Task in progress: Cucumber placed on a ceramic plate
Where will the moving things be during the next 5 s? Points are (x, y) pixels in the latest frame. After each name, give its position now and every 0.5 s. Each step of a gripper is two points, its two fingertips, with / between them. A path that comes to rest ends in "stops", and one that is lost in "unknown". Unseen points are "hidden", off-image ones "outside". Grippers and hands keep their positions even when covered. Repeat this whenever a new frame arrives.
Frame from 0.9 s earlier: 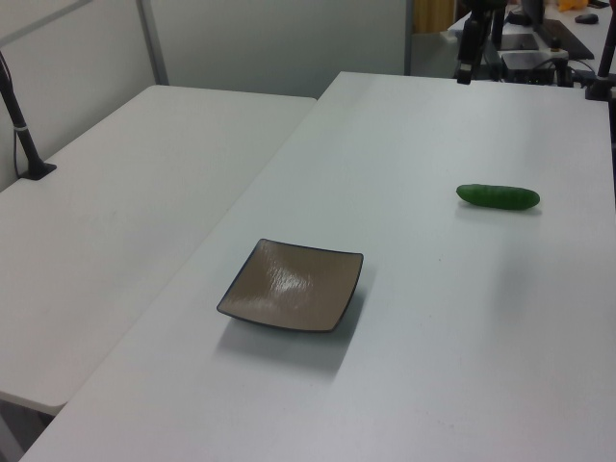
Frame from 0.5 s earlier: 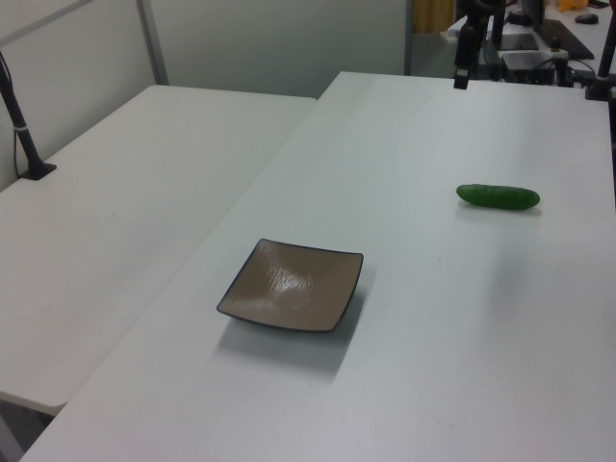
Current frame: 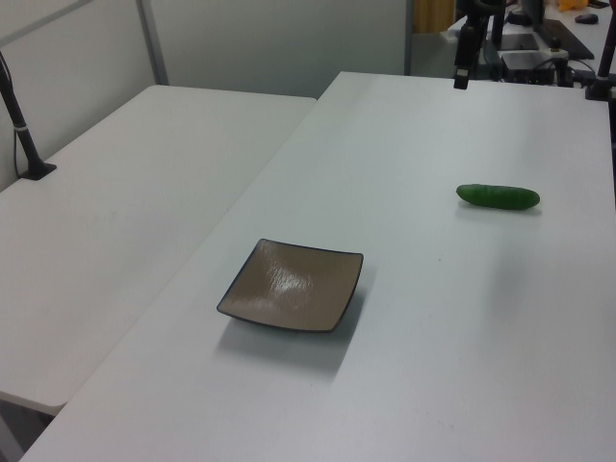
green cucumber: (498, 197) (498, 197) (498, 197) (498, 197) (498, 197) (498, 197) (498, 197) (498, 195) (498, 189) (490, 155) (471, 108)
gripper: (470, 71)/(461, 88) (478, 92)/(475, 111) (497, 119)/(495, 138) (516, 145)/(515, 166) (511, 162)/(509, 184) (501, 174)/(497, 196) (496, 186)/(492, 209) (494, 198)/(493, 210) (494, 198)/(493, 208) (490, 157)/(489, 167) (470, 98)/(468, 106)

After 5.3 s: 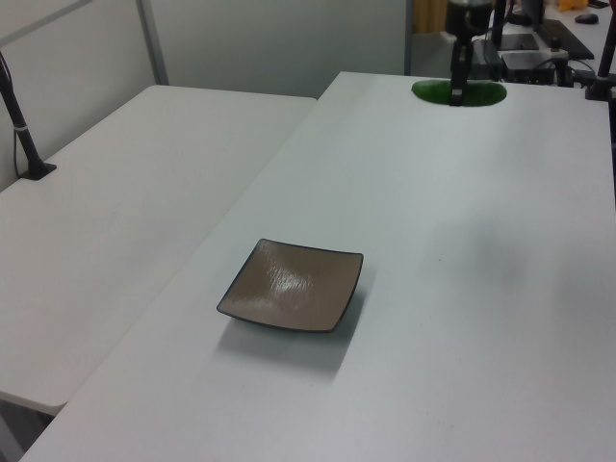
green cucumber: (459, 92) (405, 116) (344, 168) (310, 222) (297, 258) (288, 278) (285, 285) stops
gripper: (456, 99)/(454, 107) (403, 122)/(401, 129) (339, 169)/(335, 177) (308, 224)/(302, 233) (293, 262)/(288, 271) (293, 259)/(285, 274) (291, 236)/(281, 256) (350, 158)/(339, 176) (459, 68)/(447, 83) (505, 66)/(491, 82) (477, 68)/(469, 84)

